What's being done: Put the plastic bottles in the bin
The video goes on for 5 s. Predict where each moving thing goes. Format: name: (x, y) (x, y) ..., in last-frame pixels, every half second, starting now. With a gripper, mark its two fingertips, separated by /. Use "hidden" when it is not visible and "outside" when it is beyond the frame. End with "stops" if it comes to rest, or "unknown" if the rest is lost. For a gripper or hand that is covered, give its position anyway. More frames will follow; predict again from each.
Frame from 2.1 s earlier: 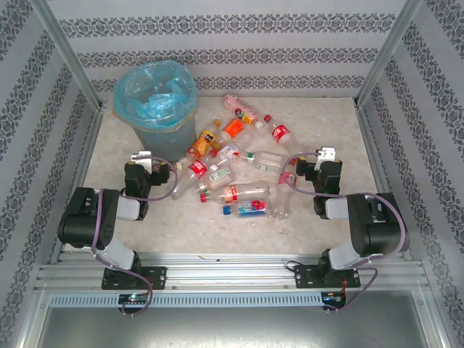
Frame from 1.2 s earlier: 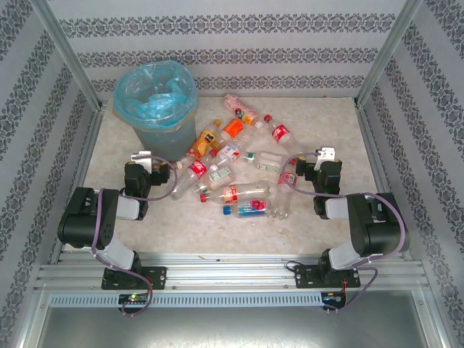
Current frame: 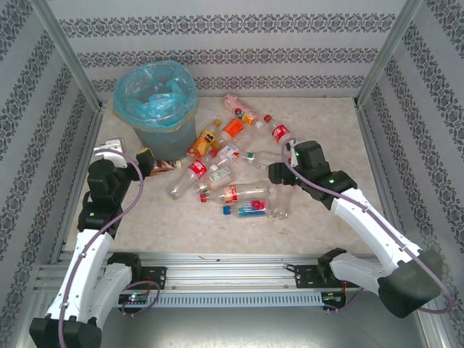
clear bottle with red and yellow label: (236, 193) (236, 193) (236, 193) (236, 193) (235, 192) (237, 186) (240, 180) (242, 174) (233, 165) (222, 156) (219, 157)
robot's left gripper: (123, 153)/(146, 150) (183, 186)/(199, 203) (181, 191)/(197, 212) (180, 191)/(197, 212) (180, 191)/(197, 212) (180, 191)/(197, 212) (179, 191)/(197, 211) (170, 180)/(191, 199) (162, 147)/(187, 161) (181, 139)/(196, 145) (181, 139)/(194, 142)
robot's right gripper: (273, 169)/(295, 167) (242, 199)/(251, 185) (242, 193)/(246, 176) (240, 194)/(242, 176) (241, 196)/(241, 178) (241, 197)/(241, 179) (242, 192)/(242, 181) (246, 179)/(247, 167) (236, 171)/(242, 159) (218, 171)/(225, 159) (219, 170)/(225, 159)

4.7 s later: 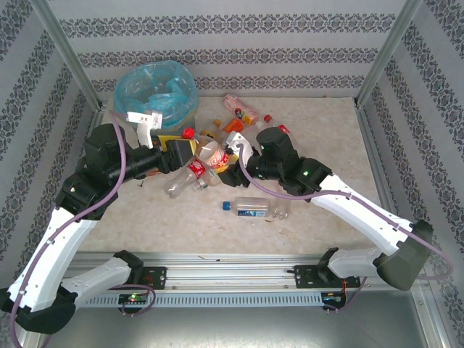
clear bottle with red and yellow label: (218, 157) (220, 157) (218, 158) (218, 161) (214, 157) (186, 125) (157, 93) hidden hidden hidden hidden
robot's left gripper: (182, 140)/(195, 143) (180, 137)/(193, 139) (184, 134)/(195, 136) (188, 136)/(195, 137) (182, 130)/(187, 130) (137, 32)/(147, 33) (135, 48)/(144, 48) (148, 78)/(155, 78) (150, 88)/(163, 88) (143, 74)/(162, 75) (130, 53)/(152, 54)
robot's right gripper: (217, 171)/(224, 160) (220, 170)/(226, 159) (217, 173)/(222, 162) (218, 177)/(223, 165) (220, 176)/(233, 153) (246, 168)/(267, 144) (246, 171)/(266, 149) (243, 173)/(263, 154) (240, 175)/(259, 157) (236, 173)/(255, 156) (231, 173)/(249, 156)

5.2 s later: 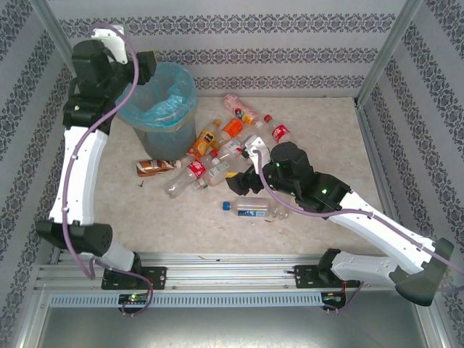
clear square bottle with white cap: (217, 174) (217, 174) (217, 174) (217, 174) (216, 175) (214, 175) (214, 175) (214, 177) (217, 182) stops
robot's left gripper: (126, 52)/(149, 53) (159, 111)/(177, 115) (178, 165)/(192, 171) (175, 184)/(191, 192) (164, 179)/(182, 188) (163, 179)/(182, 188) (163, 179)/(182, 189) (163, 180)/(182, 189) (161, 180)/(181, 189) stops
robot's right gripper: (227, 174)/(245, 157) (208, 172)/(225, 155) (209, 181)/(227, 166) (213, 198)/(221, 176) (216, 184)/(219, 161) (215, 187)/(216, 165) (215, 185)/(216, 167) (216, 183)/(218, 169) (219, 184)/(220, 172) (225, 191)/(228, 175) (228, 190)/(230, 179)

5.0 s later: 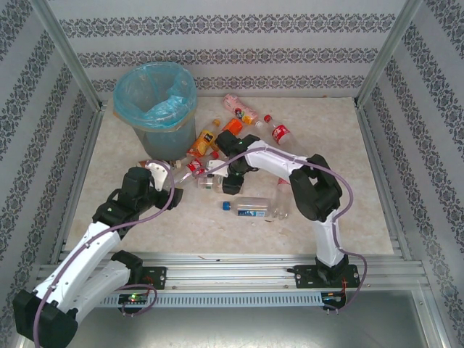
clear square bottle with white cap: (220, 183) (205, 170) (204, 167) (203, 164) (202, 161) (200, 160) (198, 158) (172, 94) (151, 84) (148, 96) (149, 102)
robot's left gripper: (159, 180)/(179, 189) (163, 159)/(181, 165) (176, 150)/(188, 155) (169, 150)/(184, 154) (180, 151)/(190, 154) (181, 150)/(190, 153) (180, 149)/(186, 150) (149, 92)/(160, 94) (134, 50)/(146, 51) (147, 81)/(157, 82) (144, 82)/(160, 84)
robot's right gripper: (228, 190)/(230, 179) (218, 180)/(222, 167) (206, 180)/(210, 166) (206, 177)/(210, 162) (205, 177)/(209, 162) (204, 178)/(209, 163) (203, 181)/(209, 160) (206, 182)/(218, 152) (213, 196)/(221, 166) (210, 206)/(216, 176) (211, 212)/(215, 183)

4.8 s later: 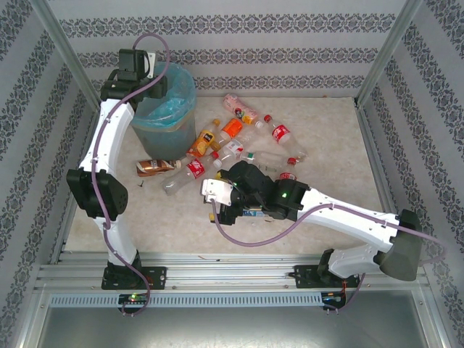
clear cola bottle with red label: (286, 189) (286, 189) (286, 189) (286, 189) (286, 189) (286, 189) (286, 189) (286, 189) (288, 189) (296, 189) (304, 187)
robot's left gripper: (145, 82)/(161, 84) (144, 81)/(160, 83) (142, 70)/(158, 71) (175, 99)/(190, 106) (200, 167)/(211, 181) (189, 162)/(205, 184) (175, 156)/(195, 174) (183, 158)/(201, 177) stops
robot's right gripper: (211, 213)/(215, 183) (210, 214)/(214, 184) (212, 202)/(219, 175) (227, 187)/(240, 169) (245, 214)/(257, 192) (243, 212)/(250, 189) (243, 168)/(261, 154) (281, 188)/(307, 189) (280, 197)/(299, 201) (286, 198)/(299, 202) (294, 199)/(306, 202)

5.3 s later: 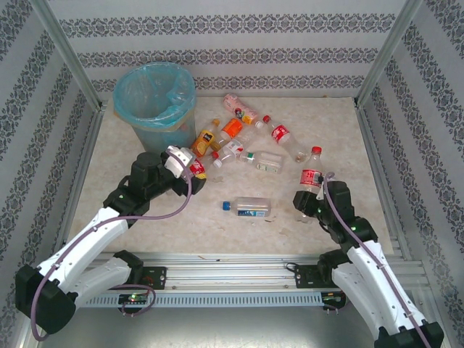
clear cola bottle with red label: (310, 186) (304, 176) (285, 166) (250, 164) (242, 166) (237, 157) (216, 137) (185, 114) (154, 90) (151, 92) (155, 101)
robot's left gripper: (185, 156)/(204, 174) (193, 142)/(212, 159) (215, 129)/(227, 138) (228, 131)/(234, 136) (229, 135)/(233, 139) (225, 131)/(227, 133) (186, 76)/(191, 78) (115, 20)/(123, 20) (137, 61)/(143, 61) (143, 88)/(157, 88) (149, 87)/(161, 87)
robot's right gripper: (297, 196)/(308, 199) (294, 187)/(304, 189) (272, 180)/(281, 178) (242, 187)/(250, 181) (237, 190)/(244, 183) (233, 189)/(246, 175) (266, 163)/(291, 152) (273, 156)/(301, 149) stops

